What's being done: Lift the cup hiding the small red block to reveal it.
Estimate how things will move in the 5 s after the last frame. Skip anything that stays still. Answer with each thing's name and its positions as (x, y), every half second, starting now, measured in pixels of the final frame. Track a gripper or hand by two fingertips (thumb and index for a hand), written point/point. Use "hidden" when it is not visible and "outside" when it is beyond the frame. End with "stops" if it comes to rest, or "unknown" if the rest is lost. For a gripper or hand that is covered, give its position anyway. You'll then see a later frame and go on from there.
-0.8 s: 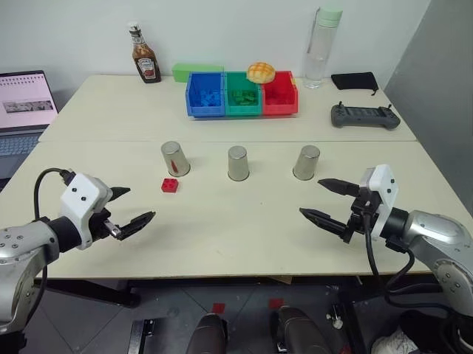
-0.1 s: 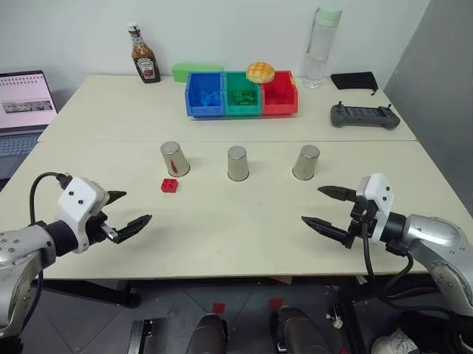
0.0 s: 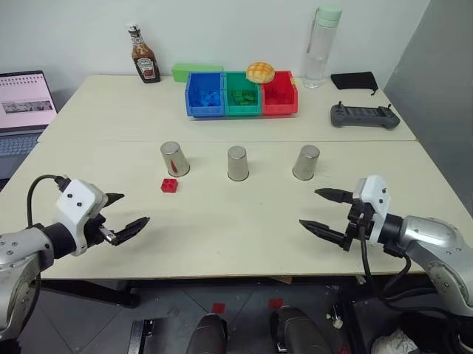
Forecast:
steel cup: (175, 159) (175, 159) (175, 159) (171, 153) (165, 165) (201, 167) (228, 164) (229, 165) (228, 165) (227, 165) (226, 160)
steel cup: (238, 163) (238, 163) (238, 163) (238, 163) (238, 163) (198, 165) (167, 165) (163, 164) stops
left gripper: (124, 195)/(150, 218) (124, 195)/(150, 218) (123, 195)/(149, 218) (124, 196)/(149, 219) (124, 195)/(149, 219) (126, 194)/(151, 217) (129, 191)/(154, 215) (131, 190)/(155, 213) (137, 189)/(160, 212) (144, 186)/(166, 210) (151, 188)/(172, 213)
right gripper: (314, 191)/(299, 221) (311, 193)/(297, 223) (309, 193)/(295, 223) (309, 191)/(294, 221) (308, 190)/(294, 220) (308, 190)/(294, 220) (307, 190)/(292, 218) (293, 181)/(277, 207) (264, 166)/(246, 188) (244, 154)/(225, 170) (234, 145)/(215, 156)
hand on the left: outside outside outside (219, 136)/(199, 126) (175, 174)/(151, 154) (213, 176)/(187, 167) (246, 167)/(212, 158) outside outside outside outside
hand on the right: outside outside outside (446, 136)/(433, 147) (318, 145)/(305, 158) (193, 155)/(178, 167) (155, 107)/(130, 116) outside outside outside outside

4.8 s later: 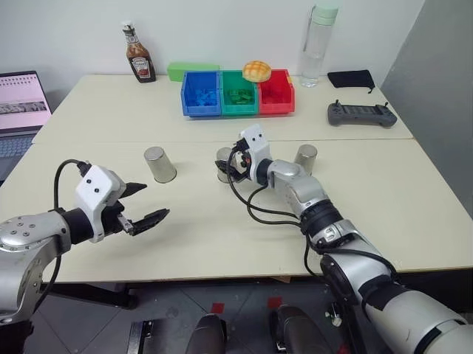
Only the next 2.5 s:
steel cup: (227, 165) (226, 153) (232, 146) (262, 160) (264, 159) (267, 159)
left gripper: (147, 185)/(170, 210) (156, 192)/(176, 217) (164, 196)/(182, 222) (169, 194)/(186, 220) (164, 195)/(182, 220) (146, 192)/(167, 217)
right gripper: (235, 150)/(215, 161) (233, 138)/(215, 148) (239, 132)/(222, 141) (268, 141)/(249, 151) (275, 131)/(251, 145) (292, 173)/(275, 199)

